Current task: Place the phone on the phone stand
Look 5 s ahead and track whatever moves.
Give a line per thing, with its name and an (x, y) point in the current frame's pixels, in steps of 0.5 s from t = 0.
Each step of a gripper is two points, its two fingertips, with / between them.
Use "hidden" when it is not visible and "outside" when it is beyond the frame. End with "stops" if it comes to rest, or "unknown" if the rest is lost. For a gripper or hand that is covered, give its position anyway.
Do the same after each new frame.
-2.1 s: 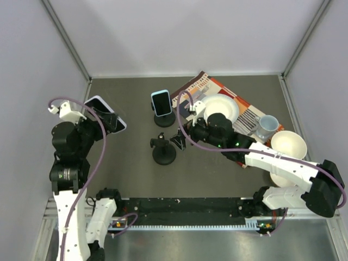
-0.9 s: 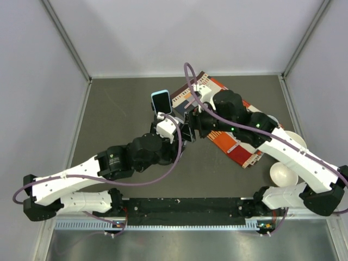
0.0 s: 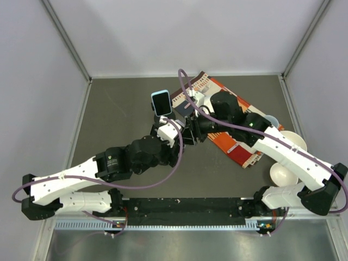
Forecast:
phone with lavender case: (180, 136) (182, 136) (196, 139) (196, 141) (189, 144) (185, 146) (175, 153) (166, 159) (161, 161) stops
black phone stand: (163, 151) (163, 151) (164, 151) (164, 151) (164, 151) (164, 151) (164, 151) (166, 154) (169, 158) stops
robot's left gripper: (169, 138)/(183, 149) (169, 140)/(183, 151) (140, 133)/(154, 135) (145, 148)/(155, 149) (148, 143)/(155, 144) (149, 142)/(154, 143) (153, 143)/(153, 143) (159, 146)/(159, 146) stops
robot's right gripper: (177, 141)/(181, 137) (178, 138)/(179, 138) (203, 135)/(203, 134) (200, 138)/(201, 137) (193, 140)/(193, 139) (189, 140)/(190, 139) (176, 150)/(176, 148) (166, 158)/(165, 157) (160, 160)/(160, 159) (158, 160)/(157, 159) (157, 160)/(157, 158)

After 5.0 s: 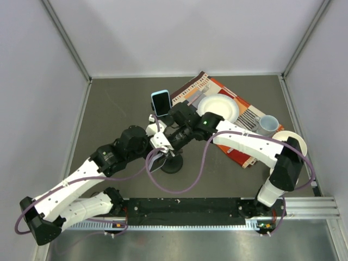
phone with lavender case: (159, 159) (159, 159) (158, 158) (158, 157) (157, 154) (158, 151) (162, 148) (164, 150) (162, 152) (162, 145) (164, 142)
black phone stand: (170, 159) (168, 158) (167, 158) (167, 157) (165, 154) (164, 153) (163, 155) (164, 156) (163, 157) (165, 151) (166, 148)
robot's left gripper: (159, 148)/(159, 148) (158, 147)/(158, 147) (157, 148)/(157, 148) (157, 147)/(157, 147) (152, 145)/(152, 145) (149, 145)/(149, 145) (148, 143)/(148, 143) (150, 145)/(150, 145) (149, 148)/(149, 148) (133, 151)/(142, 152) (132, 151)/(143, 153)
robot's right gripper: (157, 160)/(157, 158) (158, 157)/(157, 156) (157, 158)/(156, 157) (157, 156)/(156, 155) (158, 153)/(158, 151) (162, 148)/(162, 147) (165, 142)/(165, 141) (165, 143)/(166, 142) (163, 145)/(164, 144) (166, 137)/(167, 136) (176, 148)/(184, 138)

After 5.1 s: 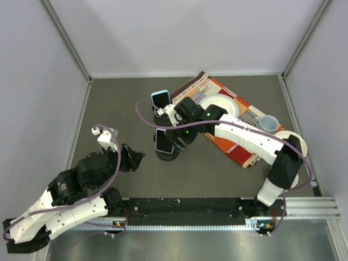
phone with lavender case: (165, 141) (165, 140) (166, 140) (165, 140) (165, 140) (165, 141) (164, 141) (163, 141) (162, 140) (152, 135) (132, 119)
black phone stand: (166, 147) (167, 147) (167, 147) (167, 147) (167, 147) (167, 147) (167, 147) (167, 147) (166, 146) (156, 142) (134, 129)
robot's left gripper: (133, 151)/(144, 153) (145, 138)/(164, 143) (160, 129)/(180, 137) (156, 129)/(177, 137) (157, 132)/(177, 139) (156, 131)/(176, 138) (150, 128)/(170, 137) (155, 125)/(172, 137) (157, 128)/(171, 137) (142, 127)/(159, 133) (121, 107)/(139, 106)
robot's right gripper: (176, 149)/(184, 137) (188, 148)/(199, 137) (197, 145)/(210, 136) (197, 146)/(210, 137) (198, 147)/(211, 137) (200, 147)/(212, 137) stops

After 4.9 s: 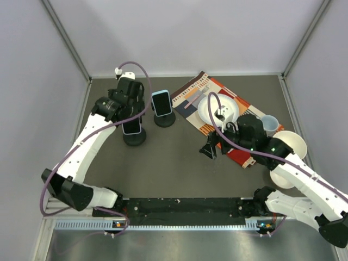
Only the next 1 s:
phone with lavender case: (131, 121) (133, 110) (133, 108)
black phone stand: (134, 131) (137, 120) (137, 117)
robot's left gripper: (120, 110)/(138, 109) (124, 95)/(141, 96) (122, 98)/(139, 97)

